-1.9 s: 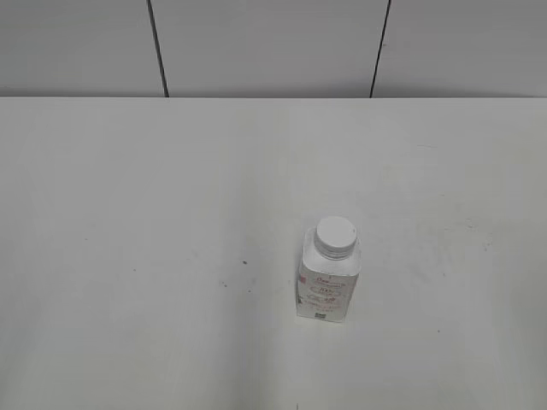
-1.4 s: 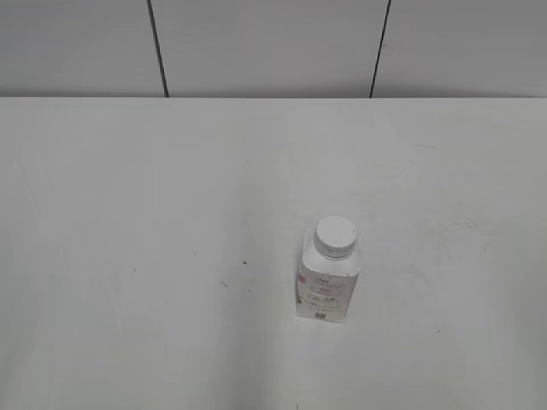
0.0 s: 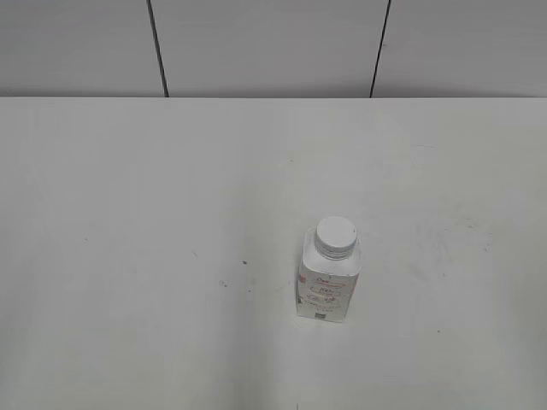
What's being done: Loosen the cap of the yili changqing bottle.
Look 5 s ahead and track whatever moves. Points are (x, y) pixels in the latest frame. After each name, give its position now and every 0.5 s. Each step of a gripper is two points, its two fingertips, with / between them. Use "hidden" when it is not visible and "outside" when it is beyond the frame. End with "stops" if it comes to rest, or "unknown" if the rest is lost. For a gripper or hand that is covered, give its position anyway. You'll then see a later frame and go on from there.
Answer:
robot's left gripper: outside outside outside outside outside (23, 106)/(56, 118) (131, 184)/(144, 208) (204, 223)/(209, 258) (255, 228)/(258, 266) (306, 239)/(307, 279) (314, 253)/(312, 294)

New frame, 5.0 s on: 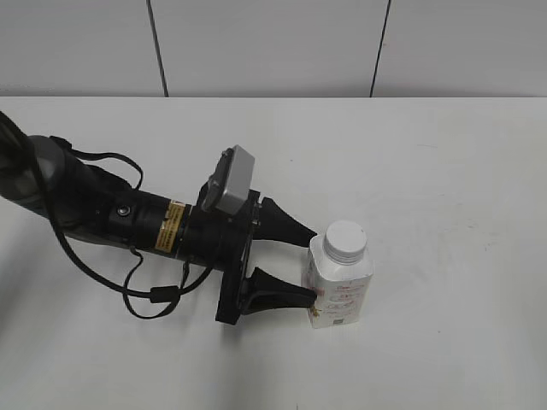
robot's left gripper: (314, 253)/(312, 294) (331, 264)/(332, 307) (332, 266)/(335, 298) stops
robot's right gripper: outside outside outside outside outside outside (510, 218)/outside (364, 206)/(401, 201) (335, 234)/(379, 227) (329, 249)/(372, 242) (333, 250)/(366, 242)

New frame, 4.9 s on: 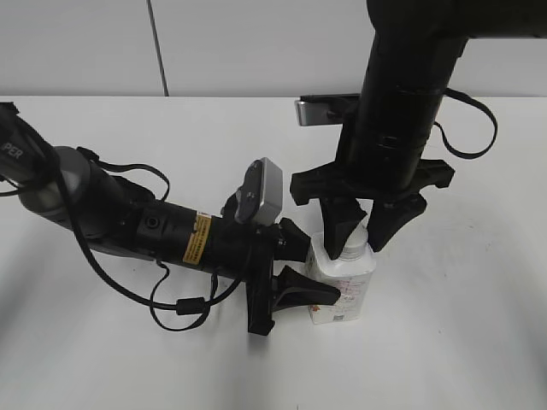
white bottle cap: (348, 236) (347, 235) (345, 235) (344, 230) (365, 206) (389, 181) (401, 178) (418, 199) (435, 220) (448, 237) (444, 237)
robot's right gripper: (333, 249)/(367, 242) (352, 255)/(357, 229) (358, 249)/(343, 221) (363, 246)/(346, 217) (370, 220)/(371, 191) (367, 198)/(403, 188) (398, 181)/(433, 172) (486, 172)/(522, 168) (460, 223)/(492, 219) (435, 248)/(464, 244) (432, 246)/(464, 240)

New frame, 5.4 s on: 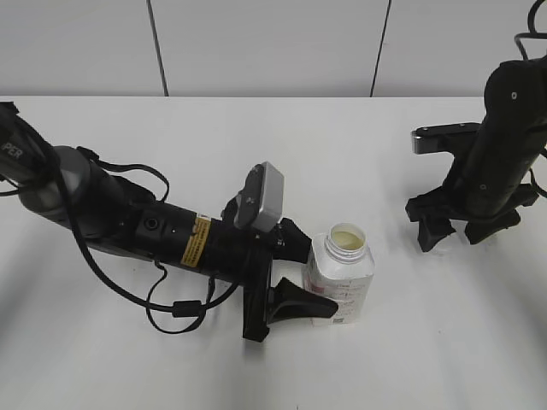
robot's left gripper: (333, 272)/(334, 306) (318, 265)/(316, 310) (267, 210)/(271, 248) (157, 110)/(187, 139) (44, 108)/(90, 128) outside/(17, 136) outside outside outside outside outside
robot's right gripper: (427, 247)/(469, 240) (425, 239)/(467, 232) (422, 211)/(464, 204) (416, 162)/(458, 155) (423, 110)/(467, 102) (473, 64)/(521, 57) outside outside outside outside outside

